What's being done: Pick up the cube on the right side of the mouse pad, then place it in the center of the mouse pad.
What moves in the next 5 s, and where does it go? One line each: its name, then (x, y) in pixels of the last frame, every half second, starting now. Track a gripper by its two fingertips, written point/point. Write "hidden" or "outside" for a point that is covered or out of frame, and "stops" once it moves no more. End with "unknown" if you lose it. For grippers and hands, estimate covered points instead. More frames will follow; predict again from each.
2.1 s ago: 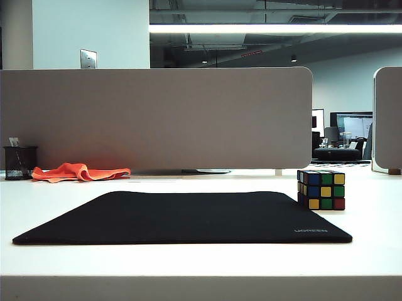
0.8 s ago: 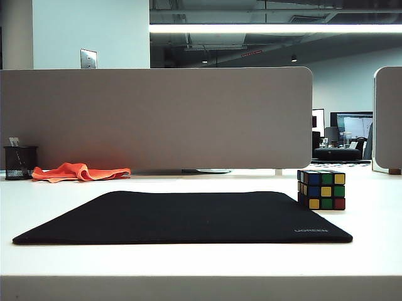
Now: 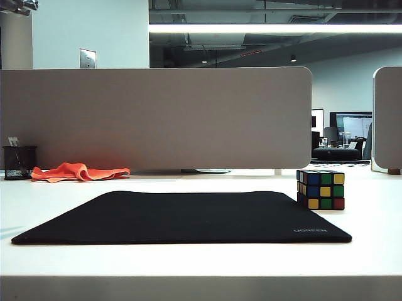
Rubik's cube: (321, 190) (321, 190) (321, 190) (321, 190) (321, 189) (318, 165) (303, 116) (223, 91) (205, 163) (198, 182) (197, 187)
robot's left gripper: (24, 9)/(33, 2) (24, 15)/(41, 1) (27, 17)/outside (25, 24)/(47, 5) (25, 25)/(46, 7) (24, 27)/(46, 8) (24, 27)/(46, 8) (24, 28)/(45, 9) (22, 31)/(44, 12) stops
robot's right gripper: outside (325, 57)/(374, 59) (307, 121)/(355, 122) (302, 167)/(351, 169) (300, 182)/(340, 184) (303, 179)/(336, 181) (287, 100)/(319, 107) (210, 78)/(240, 88) (190, 154)/(221, 159) (182, 166)/(224, 171) (214, 85)/(214, 86)

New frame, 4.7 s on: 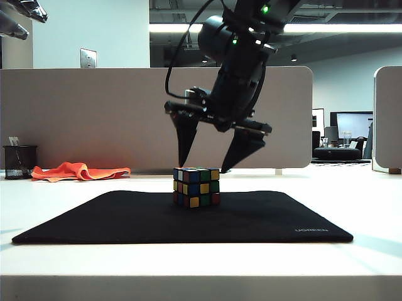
robot's left gripper: (21, 34)/(42, 16) (24, 29)/(33, 22) outside outside outside outside outside outside outside stops
robot's right gripper: (181, 164)/(221, 170) (264, 28)/(265, 29) outside outside outside outside outside outside outside outside outside

